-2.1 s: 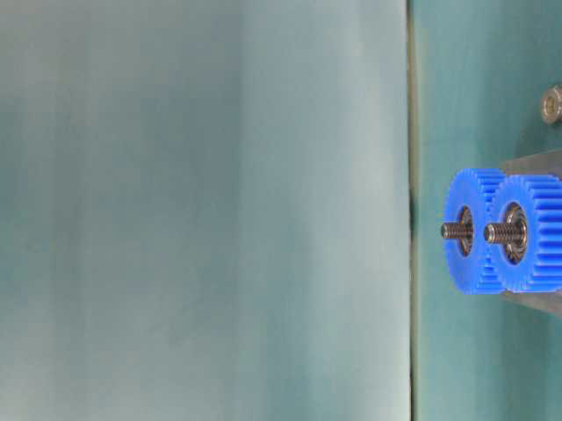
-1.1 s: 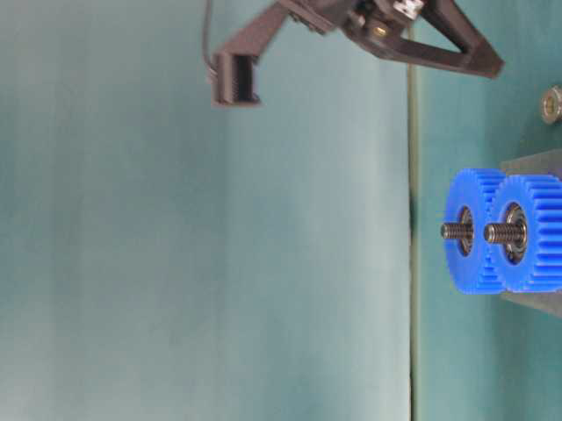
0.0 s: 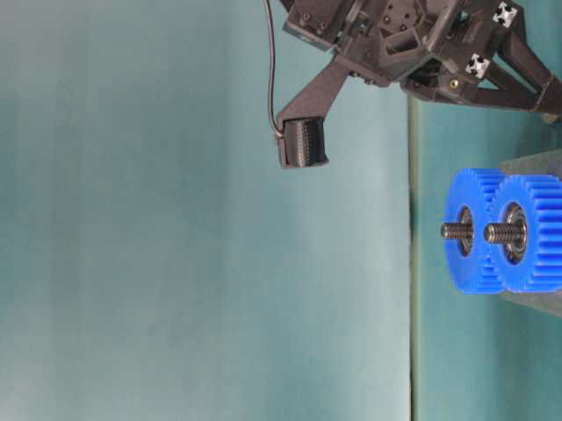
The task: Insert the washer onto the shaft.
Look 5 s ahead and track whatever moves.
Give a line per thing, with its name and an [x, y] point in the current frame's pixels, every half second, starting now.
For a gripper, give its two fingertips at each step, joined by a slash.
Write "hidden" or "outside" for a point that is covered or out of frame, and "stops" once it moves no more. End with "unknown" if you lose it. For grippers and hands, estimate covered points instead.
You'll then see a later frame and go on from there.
metal washer: [552, 104] [552, 104] [474, 131] [407, 207] [426, 211] [441, 221] [449, 231] [457, 232] [463, 231] stops
robot's right gripper: outside/[532, 113] outside/[552, 107] [481, 139]/[466, 138] [409, 216]/[399, 210] [431, 239]/[420, 231] [440, 233]/[428, 226] [454, 245]/[441, 237] [457, 247]/[443, 239] [411, 252]/[384, 235] [497, 114]/[449, 132] outside

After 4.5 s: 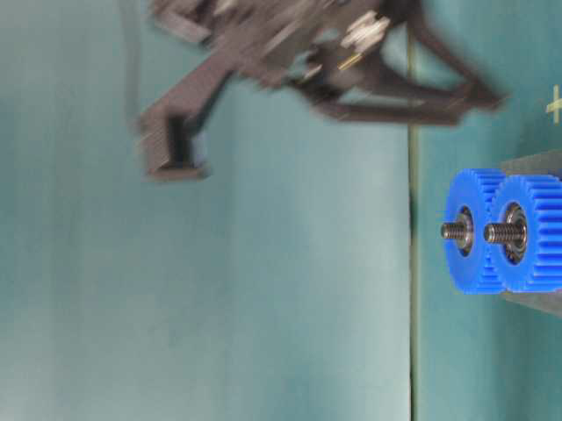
metal washer: hidden hidden hidden hidden [492, 146] [488, 199] [487, 232] [494, 233] [514, 233] stops
robot's right gripper: [499, 114]/[450, 132] outside outside outside [444, 193]/[429, 192] [489, 257]/[469, 254] [496, 241]/[475, 239] [500, 239]/[479, 237] [515, 233]/[460, 228] [342, 216]/[322, 215] [298, 132]/[291, 138]

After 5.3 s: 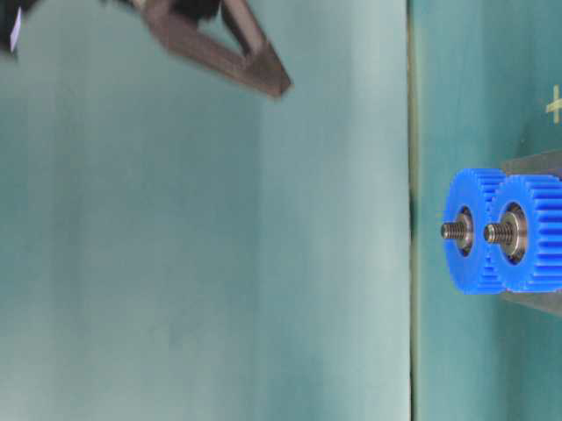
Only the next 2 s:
robot's right gripper: [283, 82]/[279, 89] outside outside outside outside

